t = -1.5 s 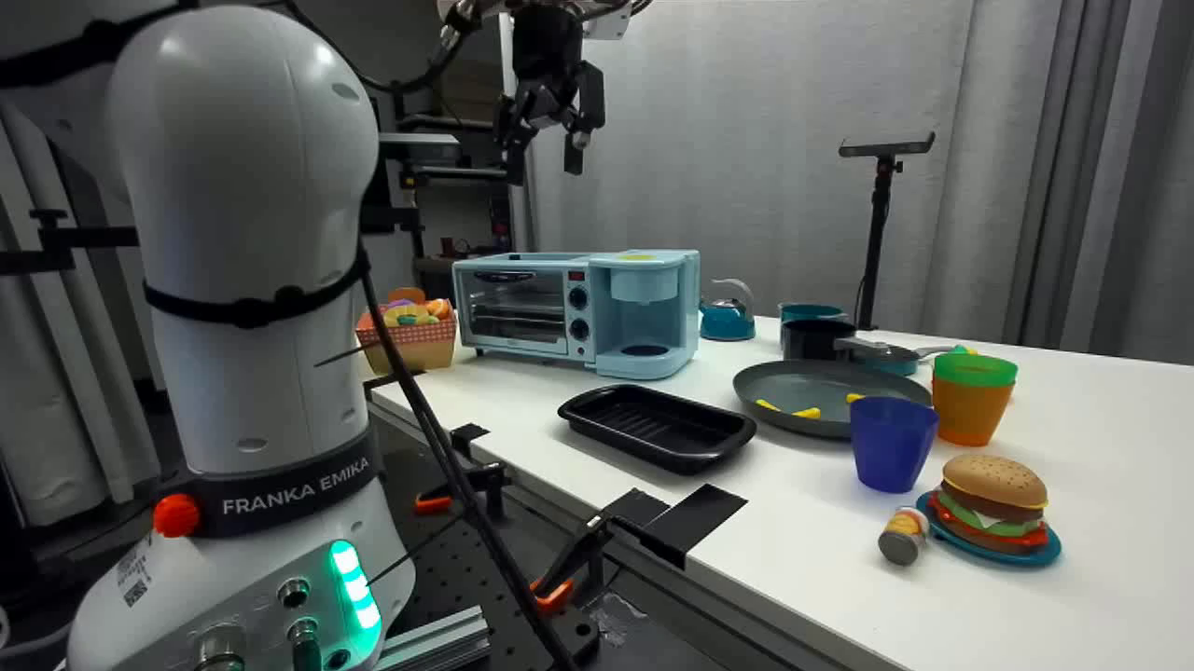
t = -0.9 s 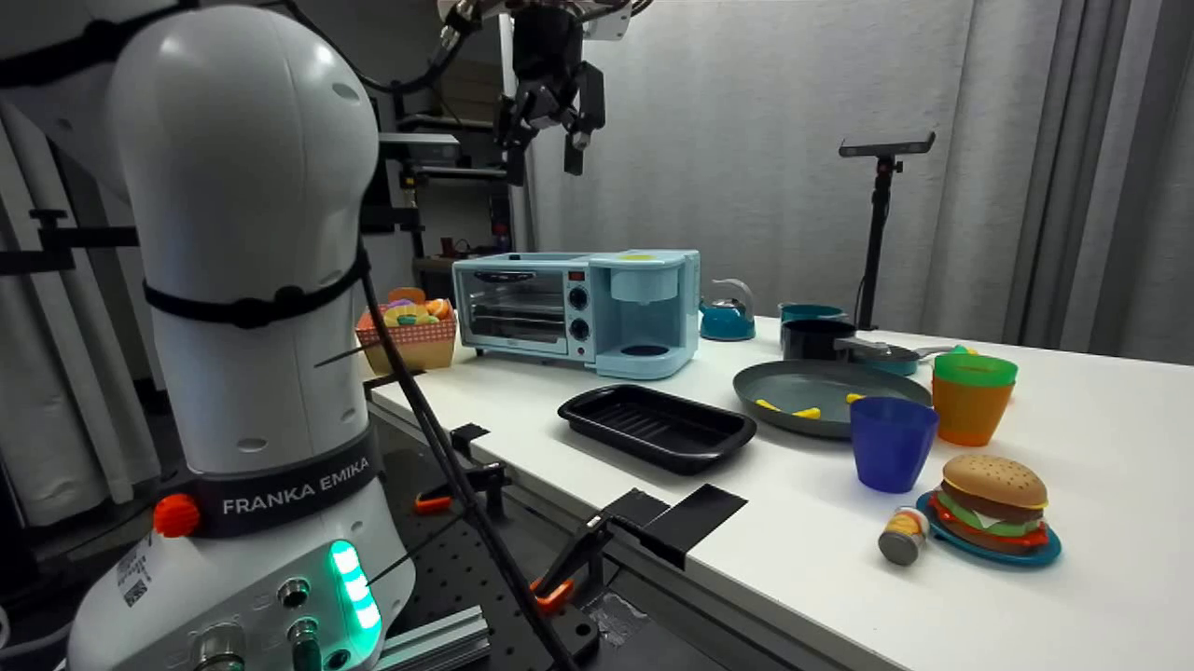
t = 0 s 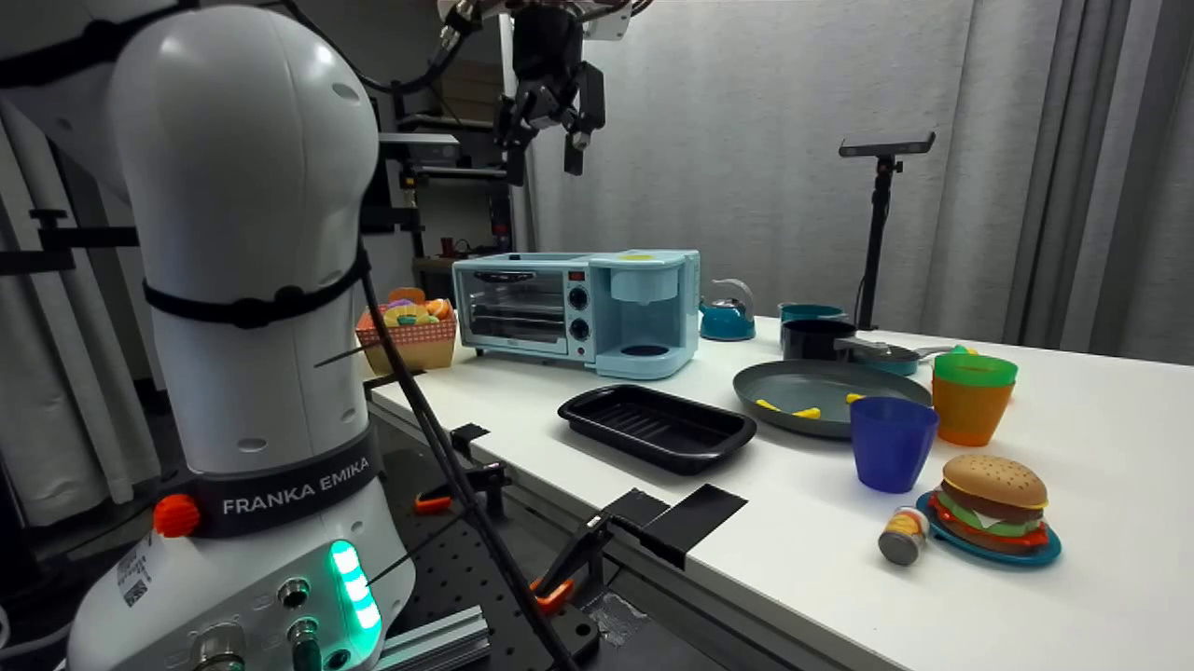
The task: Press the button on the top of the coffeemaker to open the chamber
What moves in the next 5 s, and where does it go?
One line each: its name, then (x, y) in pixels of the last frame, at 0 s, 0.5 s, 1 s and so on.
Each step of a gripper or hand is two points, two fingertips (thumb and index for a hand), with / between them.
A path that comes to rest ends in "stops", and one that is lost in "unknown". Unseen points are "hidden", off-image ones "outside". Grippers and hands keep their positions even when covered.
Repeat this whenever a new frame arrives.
human hand: outside outside outside outside outside outside (0, 162)/(11, 172) (21, 187)/(53, 189) (27, 196)/(73, 204) (26, 204)/(85, 217) (31, 210)/(92, 222)
gripper: (574, 172)/(520, 185) (575, 174)/(521, 186) (566, 187)/(531, 195) (563, 198)/(561, 198) (588, 200)/(587, 200) (601, 196)/(601, 196) (608, 200)/(607, 200) (617, 205)/(616, 205) (628, 213)/(628, 213) (636, 218)/(636, 218) (633, 231)/(633, 231)

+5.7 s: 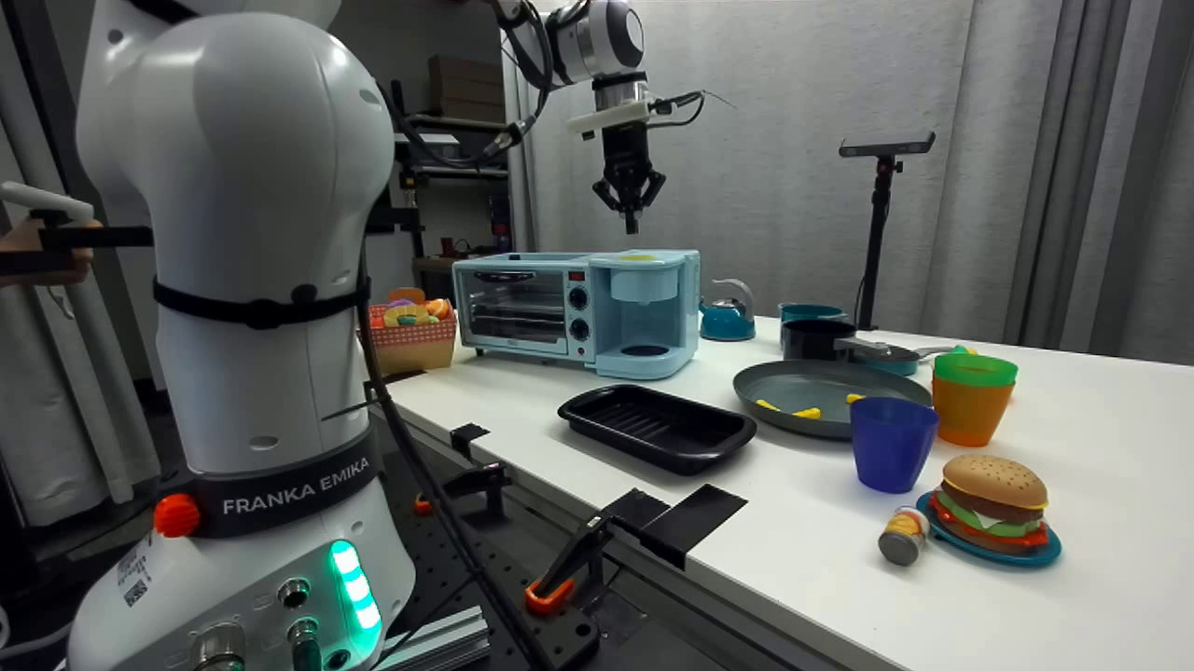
light blue coffeemaker chamber: (644, 283) (644, 283) (644, 283) (644, 283) (644, 283) (645, 283) (665, 286) (672, 287) stops
human hand: (41, 218)/(99, 226) (40, 219)/(94, 236) (37, 222)/(86, 252) (37, 239)/(87, 259) (37, 256)/(88, 266) (37, 275)/(89, 275) (30, 314)/(85, 318) (18, 288)/(61, 294) (5, 240)/(31, 245) outside outside

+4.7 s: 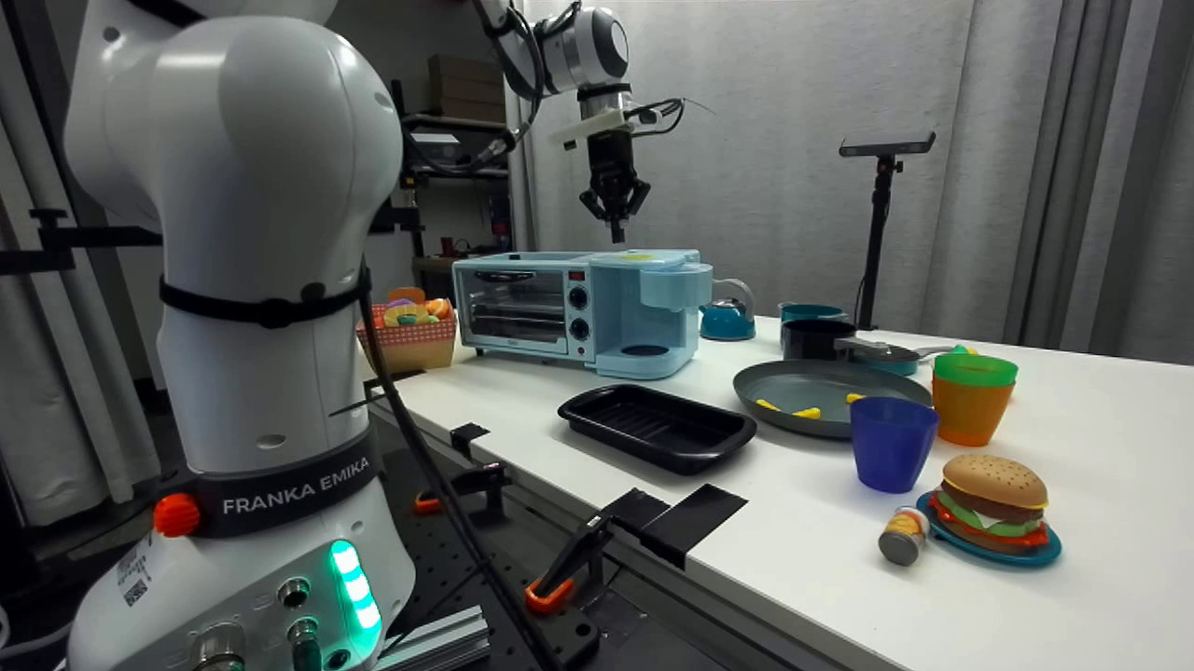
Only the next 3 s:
gripper: (621, 243)/(620, 243) (616, 226)/(615, 226) (620, 218)/(619, 218) (625, 218)/(624, 219) (631, 223)/(627, 224) (639, 216)/(607, 229) (647, 202)/(598, 222)

